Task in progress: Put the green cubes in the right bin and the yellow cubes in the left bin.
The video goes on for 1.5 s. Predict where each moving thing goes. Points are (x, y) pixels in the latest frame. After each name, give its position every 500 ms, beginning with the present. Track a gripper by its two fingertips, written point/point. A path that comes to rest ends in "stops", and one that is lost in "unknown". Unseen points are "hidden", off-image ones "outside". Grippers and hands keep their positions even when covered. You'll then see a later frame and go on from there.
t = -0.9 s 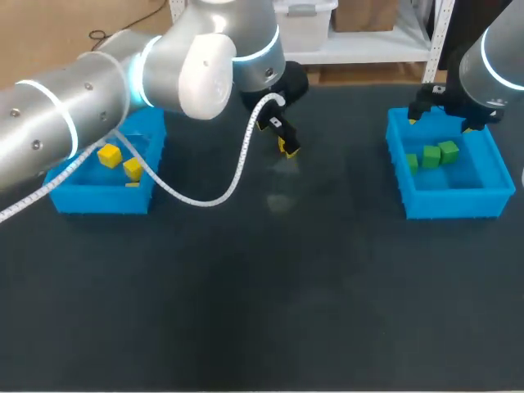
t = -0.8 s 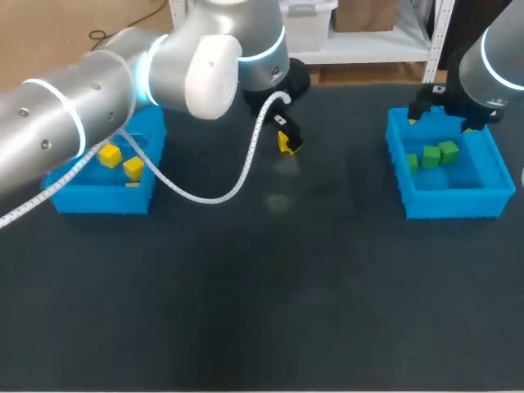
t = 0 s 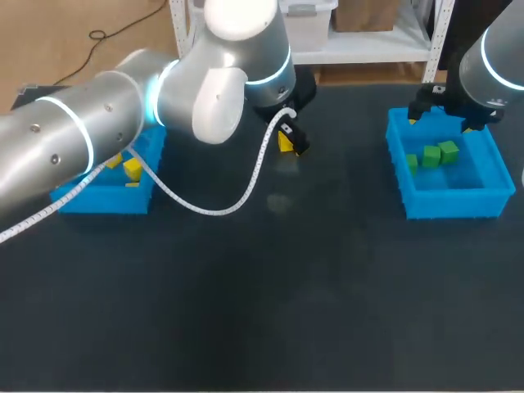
yellow cube: (287, 142) (287, 142) (282, 145) (242, 120)
robot's left gripper: (273, 124)/(299, 151) (273, 127)/(296, 148) (277, 139)/(290, 151) (248, 116)/(264, 126)

